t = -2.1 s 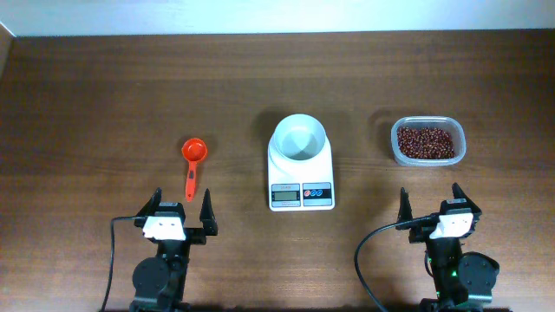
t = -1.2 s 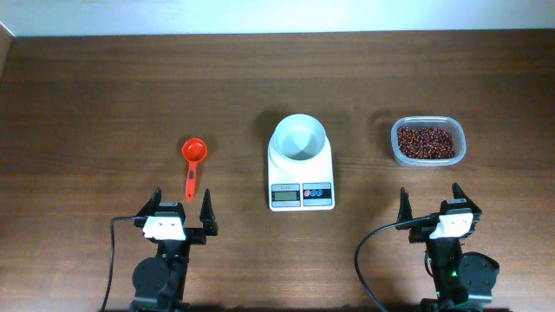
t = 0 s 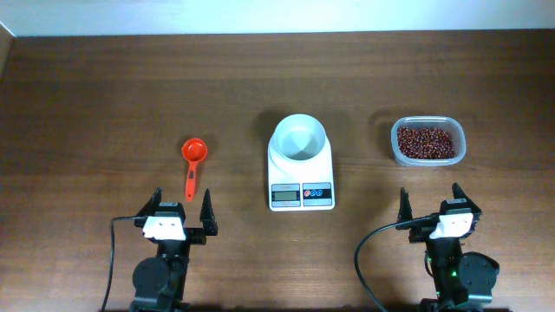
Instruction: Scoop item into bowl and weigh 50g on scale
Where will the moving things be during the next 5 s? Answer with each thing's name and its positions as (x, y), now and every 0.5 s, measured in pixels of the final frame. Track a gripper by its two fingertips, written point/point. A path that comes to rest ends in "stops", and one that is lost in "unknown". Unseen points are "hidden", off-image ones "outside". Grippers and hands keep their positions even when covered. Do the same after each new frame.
robot's left gripper: (160, 190)/(206, 190) (160, 190)/(206, 190) (160, 190)/(206, 190) (160, 190)/(206, 190) (160, 190)/(206, 190) (159, 190)/(210, 198) (190, 142)/(222, 146) (182, 117)/(190, 116) (177, 123)/(220, 117) (181, 160)/(193, 158) (185, 170)/(208, 168)
robot's right gripper: (405, 190)/(452, 185) (405, 190)/(452, 185) (405, 190)/(452, 185) (405, 190)/(452, 185) (404, 190)/(452, 185) (420, 177)/(475, 168) (422, 134)/(473, 129) (393, 134)/(433, 134) (389, 126)/(427, 127) stops

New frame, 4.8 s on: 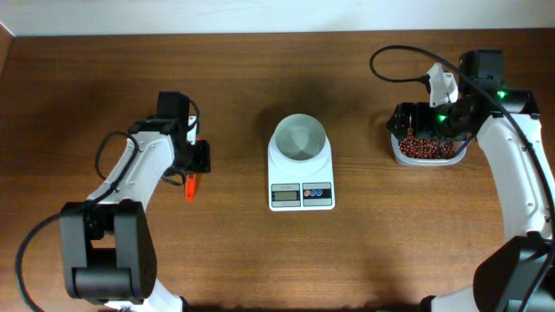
orange measuring scoop: (193, 162) (195, 162) (199, 143) (211, 99) (225, 94) (245, 99) (249, 99) (248, 98) (308, 99) (421, 128) (440, 138)
robot's left gripper: (184, 168)/(207, 166) (187, 170)/(206, 168) (198, 167)/(203, 167) (214, 100)/(217, 95) (237, 100)/(236, 93) (256, 108)/(256, 101) (259, 109)/(259, 102) (260, 109)/(260, 102) (241, 115)/(257, 81) (221, 123)/(260, 115) (237, 128)/(278, 134)
robot's right gripper: (389, 126)/(427, 127) (389, 126)/(427, 127) (390, 126)/(427, 127) (381, 120)/(415, 121) (319, 108)/(334, 104) (248, 121)/(269, 115) (253, 117)/(267, 115) (257, 114)/(257, 114) (291, 110)/(292, 110) (449, 132)/(449, 132) (441, 135)/(441, 135)

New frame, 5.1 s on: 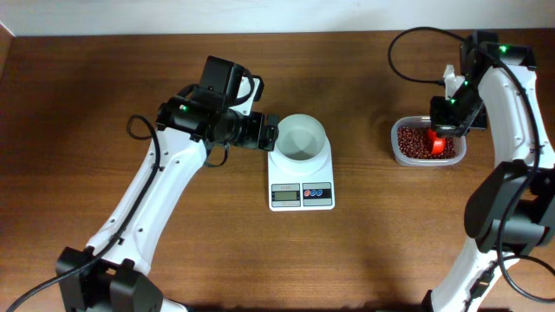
robot's left gripper: (237, 128)/(278, 134) (237, 129)/(278, 135) (247, 130)/(267, 133) (272, 155)/(272, 155) (306, 199)/(306, 199) (308, 189)/(308, 189) (310, 188)/(310, 188) (310, 189)/(310, 189) (305, 189)/(305, 189) (308, 197)/(308, 197) (311, 230)/(311, 230)
robot's right gripper: (440, 135)/(440, 135) (431, 137)/(449, 139) (426, 116)/(468, 119) stops

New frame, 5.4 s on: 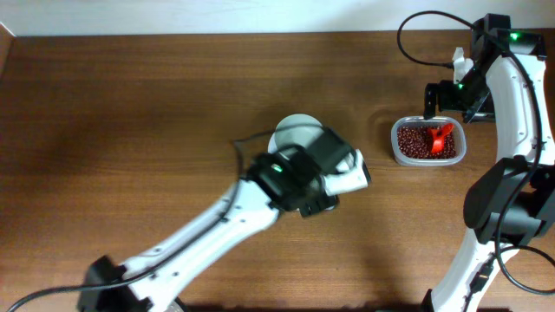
robot's left gripper: (325, 189)/(325, 189) (191, 81)/(191, 81) (200, 127)/(200, 127) (173, 133)/(215, 124) stops
robot's right gripper: (426, 116)/(468, 119) (426, 116)/(468, 119) (426, 116)/(468, 119) (426, 116)/(468, 119) (426, 116)/(468, 119) (426, 116)/(468, 119) (426, 116)/(468, 119) (428, 98)/(469, 101) (443, 108)/(485, 113) (425, 139)/(457, 144) (438, 129)/(446, 130)

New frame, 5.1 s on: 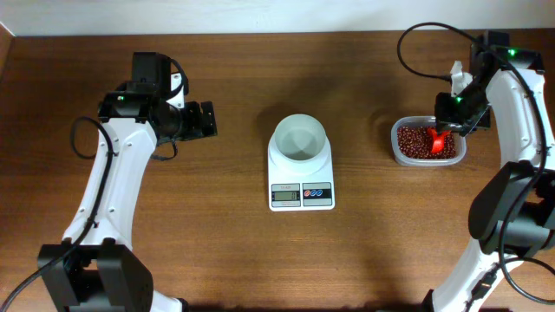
orange measuring scoop: (439, 139) (439, 138) (439, 137) (439, 137) (436, 140) (434, 140) (439, 140) (444, 134) (446, 129) (425, 117) (379, 109)
robot's right gripper: (438, 129)/(446, 130) (439, 135)/(440, 135) (445, 131)/(445, 131) (431, 134)/(431, 134) (443, 140)/(443, 140) (442, 142)/(442, 142) (452, 141)/(452, 141) (464, 136)/(464, 136) (462, 131)/(462, 131) (456, 122)/(456, 122) (399, 113)/(399, 113)

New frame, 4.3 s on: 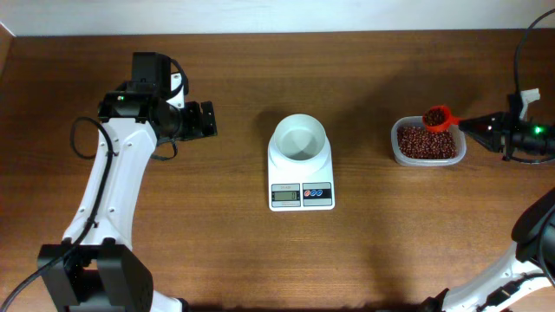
orange measuring scoop: (443, 120) (397, 112) (351, 109) (321, 110) (322, 107) (320, 122) hidden hidden hidden (353, 115) (397, 128)
robot's right gripper: (461, 125)/(461, 125) (423, 118)/(423, 118) (364, 112)/(364, 112) (343, 116)/(343, 116) (337, 103)/(337, 103) (326, 123)/(326, 123) (318, 114)/(318, 113) (314, 114)/(314, 114) (309, 113)/(310, 113) (396, 111)/(396, 111) (439, 130)/(440, 130)

